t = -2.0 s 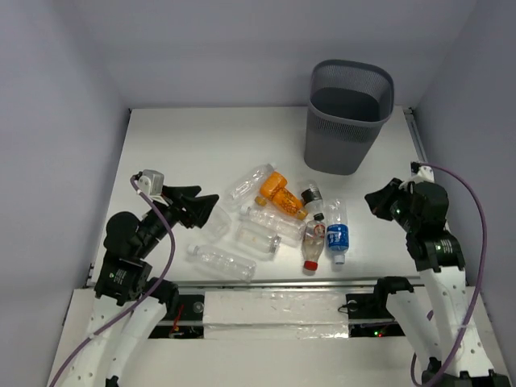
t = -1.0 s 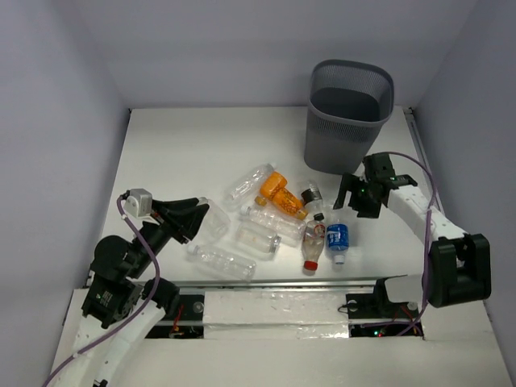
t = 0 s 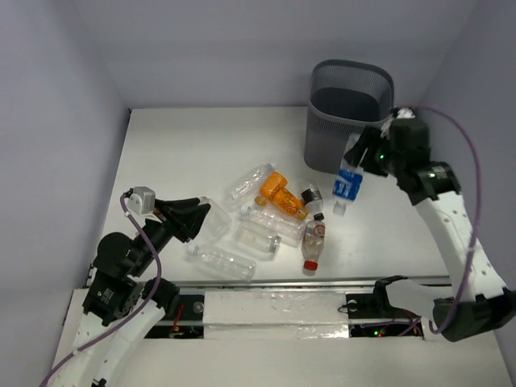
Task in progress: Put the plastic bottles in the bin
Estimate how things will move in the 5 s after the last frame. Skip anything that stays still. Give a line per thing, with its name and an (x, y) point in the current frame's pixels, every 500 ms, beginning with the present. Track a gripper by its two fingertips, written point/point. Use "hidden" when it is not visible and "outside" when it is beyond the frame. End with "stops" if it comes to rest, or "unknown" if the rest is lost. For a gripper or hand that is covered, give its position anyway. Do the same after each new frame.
blue-label bottle: (349, 173) (368, 57) (339, 127) hidden hidden hidden hidden hidden hidden hidden hidden
clear plastic jar: (212, 219) (212, 219) (212, 219) (212, 219) (210, 219) (206, 218) (192, 192) (154, 139) (154, 122) (198, 88) (266, 54)
clear bottle with white cap: (223, 261) (223, 261) (223, 261) (223, 261) (223, 261) (223, 261) (223, 261) (223, 261) (221, 260) (278, 237) (365, 205)
left gripper: (199, 199)/(211, 205) (209, 196)/(222, 201) (206, 183)/(229, 201) (208, 180)/(224, 204) (208, 180)/(222, 210) (211, 185)/(224, 209) (192, 165)/(210, 193) (135, 124)/(168, 131) (125, 113)/(168, 113) (164, 78)/(211, 82) (232, 38)/(279, 51)
right gripper: (344, 157)/(361, 167) (365, 47)/(377, 60) (337, 65)/(353, 75) (316, 131)/(329, 152) (277, 212)/(299, 225) (243, 258)/(262, 268) (220, 239)/(240, 267) (198, 244)/(222, 269) (192, 249)/(217, 273) (254, 225)/(277, 238) (347, 196)/(366, 190)

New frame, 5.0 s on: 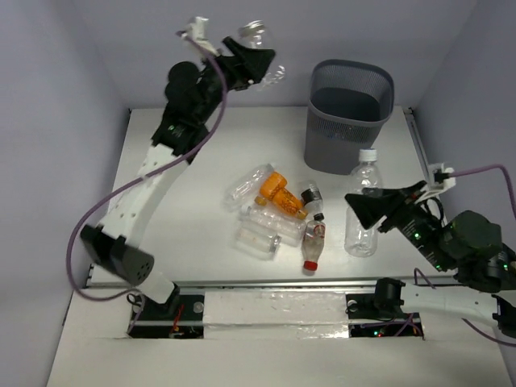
clear plastic jar: (262, 54) (318, 53) (337, 97) (344, 135) stops
clear bottle with white cap: (364, 205) (386, 202) (394, 195) (385, 167) (361, 70) (348, 89) (330, 120) stops
clear plastic jar: (258, 238) (258, 238) (258, 237) (259, 236) (259, 236) (259, 236) (259, 236) (260, 231) (256, 231) (251, 229) (242, 225)
left gripper: (227, 37)/(275, 52) (299, 43)/(331, 50) (322, 50)/(346, 53) (304, 61)/(326, 62) (223, 138)/(241, 138) (215, 196)/(247, 210) (229, 213)/(254, 236) (244, 210)/(264, 233) (255, 210)/(274, 236) (257, 207)/(275, 236) (247, 209)/(267, 237)
right gripper: (345, 196)/(364, 190) (369, 192)/(388, 188) (376, 184)/(396, 182) (366, 158)/(388, 160) (342, 76)/(359, 85) (333, 65)/(347, 73) (350, 83)/(365, 94) (324, 164)/(343, 179) (319, 181)/(343, 198) (314, 197)/(340, 212) (310, 214)/(335, 226)

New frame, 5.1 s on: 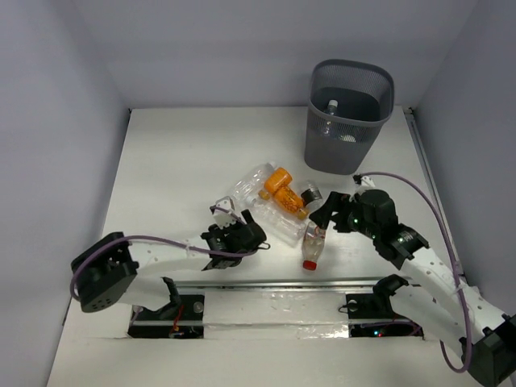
clear plastic jar: (240, 224) (236, 191) (277, 117) (335, 79) (354, 93) (363, 116) (361, 126) stops
red-cap bottle: (314, 244) (314, 244) (314, 244) (315, 244) (321, 235) (333, 186) (349, 76) (350, 106) (350, 112) stops
left gripper: (245, 210)/(265, 237) (233, 189)/(259, 202) (269, 117)/(302, 129) (322, 74)/(352, 93) (336, 70)/(363, 89) (305, 68)/(335, 82) (217, 129)/(241, 140) (223, 150)/(240, 183) (251, 143)/(258, 169) (259, 155)/(272, 157) (253, 157)/(267, 159)
right gripper: (310, 217)/(334, 228) (311, 226)/(331, 232) (310, 234)/(328, 240) (309, 233)/(328, 239) (316, 223)/(335, 232) (330, 171)/(349, 185) (347, 74)/(363, 85) (339, 65)/(354, 74) (349, 113)/(354, 136) (290, 190)/(315, 203) (283, 208)/(305, 216)

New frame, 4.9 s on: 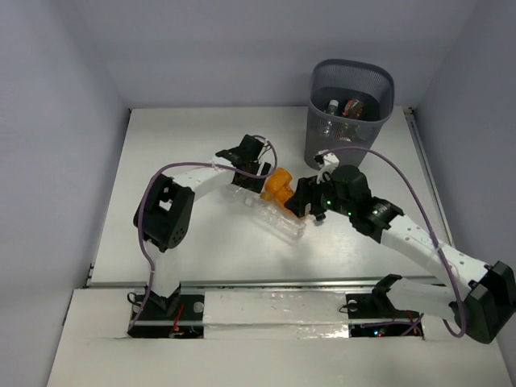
clear bottle with white cap: (248, 179) (244, 157) (255, 118) (290, 62) (329, 55) (346, 111) (344, 122) stops
clear bottle with white cap: (277, 219) (277, 219) (275, 219) (272, 221) (278, 231) (294, 236) (320, 173) (354, 72) (353, 67) (336, 95) (330, 104)
left gripper: (256, 163)/(270, 165) (245, 140)/(261, 141) (247, 102)/(265, 109) (271, 47)/(295, 75) (306, 47)/(333, 68) (322, 49)/(352, 63) (271, 59)/(303, 67) (232, 140)/(255, 152) (266, 180)/(284, 199) (276, 182)/(293, 185) (279, 180)/(299, 180)
right gripper: (285, 205)/(308, 215) (275, 215)/(295, 218) (268, 224)/(286, 223) (265, 234)/(283, 230) (270, 243)/(292, 248) (286, 249)/(310, 256) (307, 188)/(330, 206) (339, 93)/(356, 107) (338, 83)/(353, 91) (353, 129)/(367, 145) (337, 176)/(355, 189)

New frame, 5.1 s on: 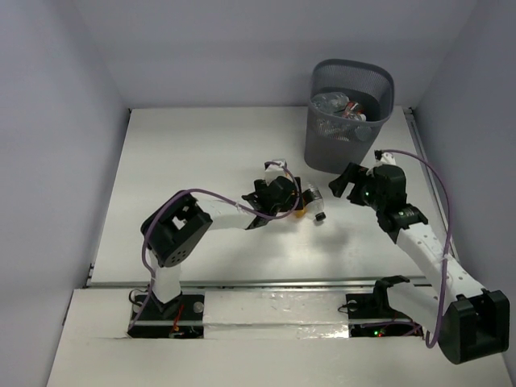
orange bottle: (290, 199) (284, 199) (283, 174) (290, 125) (342, 59) (362, 130) hidden (346, 132) stops
orange bottle: (276, 182) (259, 178) hidden hidden (218, 198) (214, 202) (210, 210) (210, 219) (210, 221) (225, 193) (264, 110)
black-label bottle: (312, 199) (312, 202) (312, 201) (312, 201) (311, 201) (308, 197) (322, 129) (344, 68) (346, 94) (360, 102) (361, 102)
left gripper: (279, 179)/(300, 179) (272, 185)/(298, 188) (272, 162)/(297, 169) (281, 118)/(302, 131) (336, 53)/(361, 63) (285, 83)/(307, 97) (193, 173)/(217, 192) (194, 190)/(218, 214) (196, 192)/(218, 215) (211, 166)/(234, 183) (239, 86)/(273, 99)
right gripper: (330, 188)/(349, 200) (318, 202)/(337, 210) (311, 201)/(329, 207) (303, 198)/(322, 202) (302, 199)/(320, 203) (301, 194)/(319, 201) (317, 132)/(336, 150) (338, 73)/(356, 91) (335, 108)/(356, 124) (332, 143)/(355, 166) (344, 170)/(363, 195)

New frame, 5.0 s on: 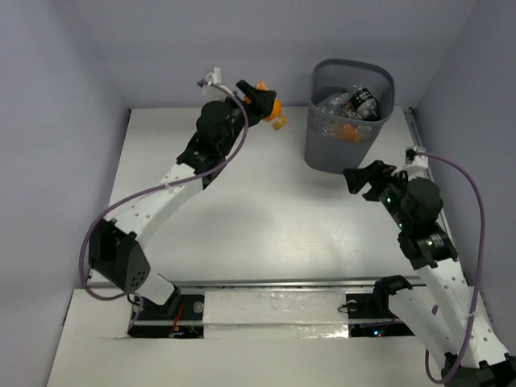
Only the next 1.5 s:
orange bottle: (266, 105) (321, 86) (342, 100) (351, 105)
left gripper: (240, 81)/(276, 94) (298, 51)/(330, 65) (272, 85)/(301, 94) (202, 137)/(232, 135)
right gripper: (344, 172)/(364, 197) (337, 179)/(359, 202) (352, 174)/(376, 188) (381, 165)/(405, 163)

